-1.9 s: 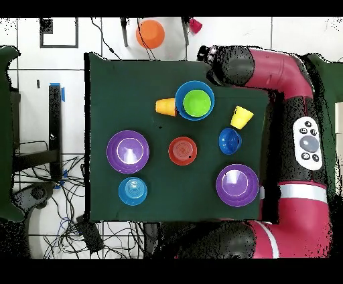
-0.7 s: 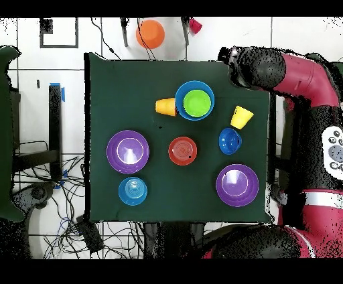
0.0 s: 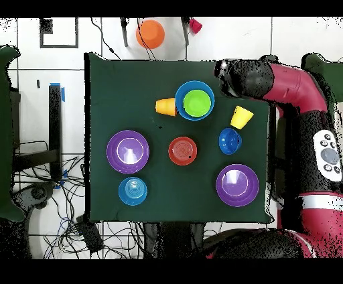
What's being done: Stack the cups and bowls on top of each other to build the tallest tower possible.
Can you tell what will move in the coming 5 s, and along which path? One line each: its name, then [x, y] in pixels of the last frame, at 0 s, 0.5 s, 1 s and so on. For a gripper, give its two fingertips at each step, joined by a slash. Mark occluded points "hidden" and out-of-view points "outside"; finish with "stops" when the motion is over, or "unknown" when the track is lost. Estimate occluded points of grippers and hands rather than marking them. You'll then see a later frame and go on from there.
gripper: [223, 67]/[235, 70] [214, 84]/[225, 87] [211, 93]/[222, 94] [204, 90]/[216, 91] [177, 89]/[190, 88] [163, 89]/[175, 88] [170, 90]/[181, 90] [177, 95]/[188, 95] [184, 88]/[195, 88] [185, 78]/[198, 78] [185, 82]/[198, 83]

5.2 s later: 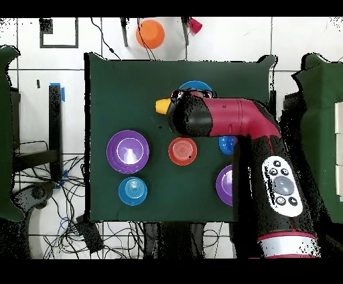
gripper: [188, 93]/[200, 93] [195, 107]/[206, 107] [194, 122]/[205, 123] [195, 132]/[205, 132] [195, 134]/[205, 134] [191, 140]/[201, 140] [186, 145]/[196, 145] [186, 143]/[195, 143] [187, 143]/[195, 143] [191, 142]/[192, 142] [191, 142]/[192, 142]

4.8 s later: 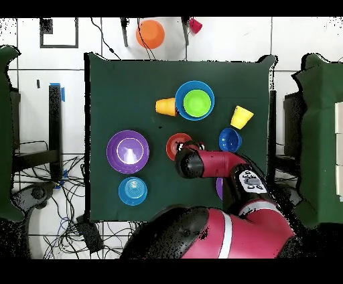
red bowl: [180, 147] [181, 143] [183, 135] [182, 125] [180, 118] [178, 117] [178, 116] [179, 111] [182, 99] [182, 90] [181, 83]
large blue bowl: [195, 100] [195, 100] [195, 100] [196, 94] [197, 90] stops
green bowl: [197, 103] [197, 103] [197, 103] [198, 97] [199, 93] [199, 93] [199, 93] [199, 93] [199, 93] hidden hidden
orange cup: [167, 107] [167, 107] [167, 107] [167, 104] [166, 98] [166, 96] [166, 97] [166, 100] [167, 103] [167, 106] [167, 108]
gripper: [191, 142]/[192, 142] [192, 141]/[193, 141] [196, 135]/[196, 135] [196, 123]/[196, 123] [195, 116]/[195, 116] [193, 117]/[193, 117] [194, 118]/[194, 118] [194, 114]/[194, 114] [197, 103]/[197, 103] [199, 92]/[199, 92] [197, 85]/[197, 85]

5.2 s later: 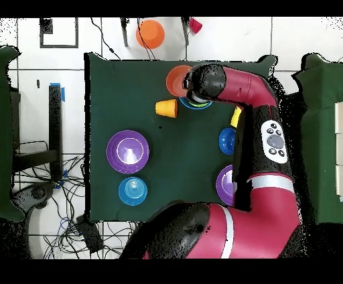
red bowl: [182, 81] [189, 81] [196, 84] [194, 85] [190, 86] [190, 89] [197, 93] stops
gripper: [199, 83]/[199, 83] [204, 84]/[204, 84] [210, 91]/[210, 91] [208, 91]/[208, 91] [203, 93]/[203, 93] [201, 93]/[205, 94] [201, 90]/[212, 92] [205, 85]/[215, 87] [206, 84]/[217, 86] [209, 74]/[221, 77] [218, 69]/[230, 72]

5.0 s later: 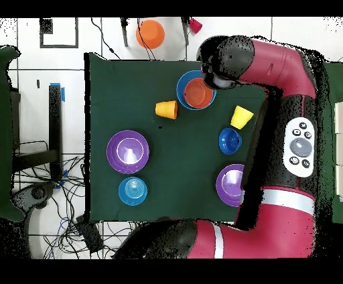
gripper: [217, 69]/[229, 72] [214, 70]/[226, 73] [197, 70]/[209, 72] [186, 79]/[198, 81] [180, 82]/[192, 84] [162, 71]/[174, 73] [132, 53]/[144, 54] [124, 53]/[136, 54] [140, 63]/[151, 65] [155, 65]/[166, 66] [150, 65]/[161, 65]

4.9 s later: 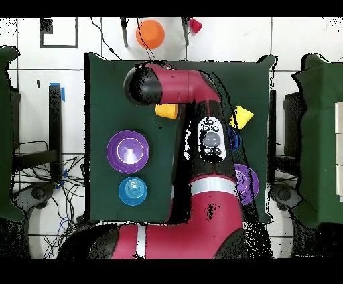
gripper: [152, 65]/[164, 66] [143, 66]/[155, 66] [149, 72]/[161, 72] [167, 77]/[179, 78] [183, 83]/[195, 85] [177, 91]/[189, 93] [163, 100]/[175, 100] [160, 104]/[171, 104] [157, 109]/[169, 110] [152, 119]/[163, 120] [150, 128]/[161, 129]

